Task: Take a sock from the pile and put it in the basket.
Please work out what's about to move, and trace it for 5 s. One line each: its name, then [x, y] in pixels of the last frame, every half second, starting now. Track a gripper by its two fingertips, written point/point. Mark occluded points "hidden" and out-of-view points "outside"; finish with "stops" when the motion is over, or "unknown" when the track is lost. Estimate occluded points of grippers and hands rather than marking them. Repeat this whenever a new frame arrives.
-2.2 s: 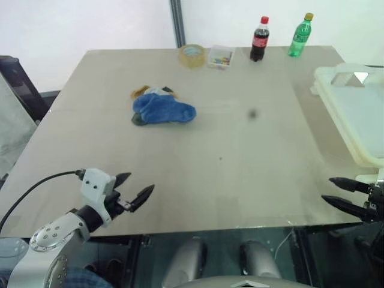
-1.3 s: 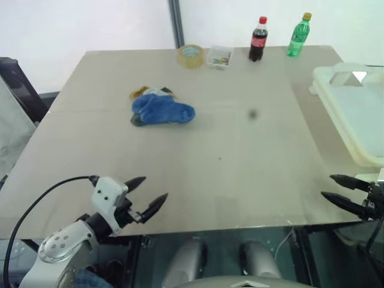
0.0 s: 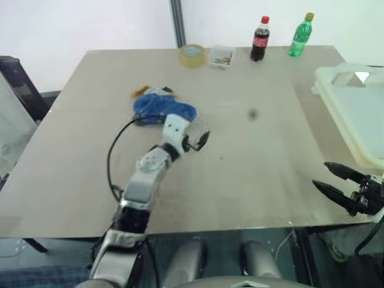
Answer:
blue sock: [168, 112] [168, 112] [168, 112] [175, 117] [191, 128] [244, 146] [272, 148] [243, 145] [221, 145] [229, 149] [222, 148]
left gripper: [183, 121]/[210, 131] [184, 115]/[207, 123] [181, 113]/[198, 120] [189, 119]/[196, 122] [204, 131]/[207, 133] [265, 153]/[268, 155] [286, 142]/[288, 145] [237, 139]/[239, 141] [207, 145]/[209, 147] [226, 161]/[228, 163] [214, 158]/[216, 161]
right gripper: [312, 181]/[323, 163] [310, 180]/[322, 164] [309, 180]/[321, 163] [308, 182]/[320, 165] [308, 183]/[320, 166] [314, 184]/[328, 167] [320, 179]/[334, 163] [316, 179]/[329, 163] [312, 182]/[325, 166] [311, 187]/[324, 170] [305, 182]/[318, 167]

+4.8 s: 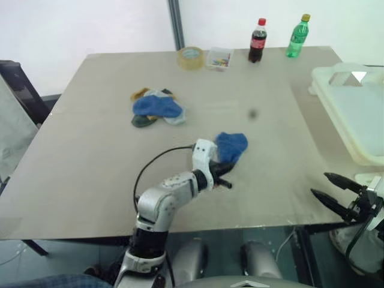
blue sock: [230, 149] [210, 146] [212, 146] [211, 146] [242, 160] [251, 164] stops
left gripper: [233, 163]/[235, 165] [186, 152]/[188, 154] [189, 150]/[191, 152] [189, 151]/[191, 153] [215, 163]/[217, 165] [215, 162]/[227, 167] [190, 150]/[205, 153] [180, 121]/[195, 125] [172, 106]/[187, 110] [172, 105]/[183, 109] [173, 106]/[180, 109]
right gripper: [310, 189]/[324, 173] [297, 172]/[310, 158] [232, 155]/[245, 150] [230, 151]/[233, 148] [268, 164]/[270, 162] [275, 173]/[283, 170] [283, 162]/[299, 150] [287, 164]/[306, 142] stops

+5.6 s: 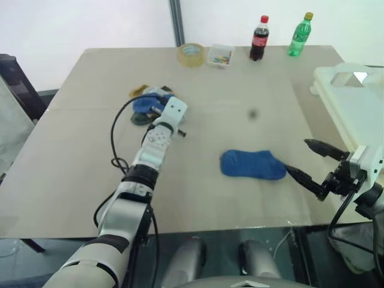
blue sock: [253, 165] [252, 165] [251, 164] [247, 164] [247, 163] [240, 162] [241, 162] [241, 162] [244, 163] [247, 164] [248, 164]
blue sock: [157, 105] [188, 112] [224, 121] [227, 122] [226, 121] [219, 122] [216, 121] [218, 122] [231, 137] [246, 154] [250, 156]
left gripper: [173, 107]/[176, 109] [206, 114]/[209, 116] [242, 124]/[245, 126] [234, 110]/[247, 116] [199, 110]/[209, 118] [196, 113]/[207, 121] [189, 113]/[200, 118] [196, 118]/[198, 120] [208, 136]/[210, 138] [222, 155]/[223, 157] [225, 157]/[226, 159]
right gripper: [284, 165]/[304, 140] [281, 165]/[301, 141] [278, 164]/[298, 141] [275, 150]/[297, 137] [244, 126]/[259, 127] [235, 130]/[241, 127] [233, 131]/[236, 129] [234, 132]/[236, 130] [251, 145]/[253, 143] [269, 159]/[272, 157] [277, 161]/[279, 159]

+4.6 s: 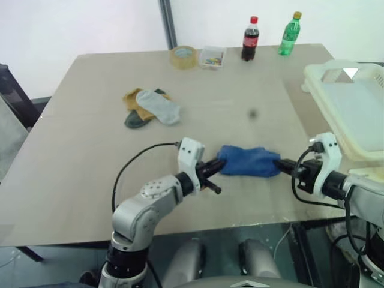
left gripper: [224, 159]/[226, 161] [225, 157]/[227, 159] [227, 158]/[229, 161] [229, 160]/[230, 163] [229, 161]/[231, 164] [225, 159]/[228, 161] [223, 158]/[226, 160] [228, 145]/[229, 153] [227, 125]/[228, 139] [225, 141]/[224, 151] [232, 152]/[231, 160]
right gripper: [273, 162]/[275, 160] [277, 161]/[279, 159] [279, 162]/[281, 160] [279, 162]/[286, 159] [267, 161]/[281, 154] [247, 165]/[260, 156] [244, 165]/[258, 156] stops

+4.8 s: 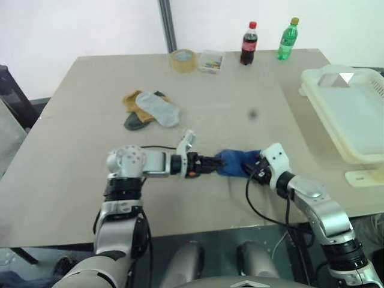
blue sock: [247, 164] [255, 161] [258, 163] [260, 165] [259, 165] [259, 164] [263, 165] [261, 166] [278, 158] [306, 125] [370, 93]
blue sock: [247, 163] [255, 159] [258, 161] [260, 163] [259, 163] [259, 163] [263, 164] [261, 165] [278, 157] [306, 123] [370, 92]
left gripper: [224, 161]/[225, 165] [243, 138]/[241, 152] [256, 141]/[252, 154] [265, 149]/[261, 160] [270, 154]/[267, 164] [269, 157]/[267, 167] [248, 160]/[247, 169] [242, 159]/[243, 166] [228, 150]/[238, 168] [237, 143]/[248, 164] [244, 132]/[257, 153]
right gripper: [242, 166]/[256, 156] [246, 167]/[257, 157] [248, 167]/[258, 157] [256, 171]/[264, 160] [262, 164]/[269, 155] [261, 164]/[264, 159] [264, 165]/[266, 162] [264, 167]/[265, 165] [282, 159]/[284, 156] [296, 135]/[298, 133] outside

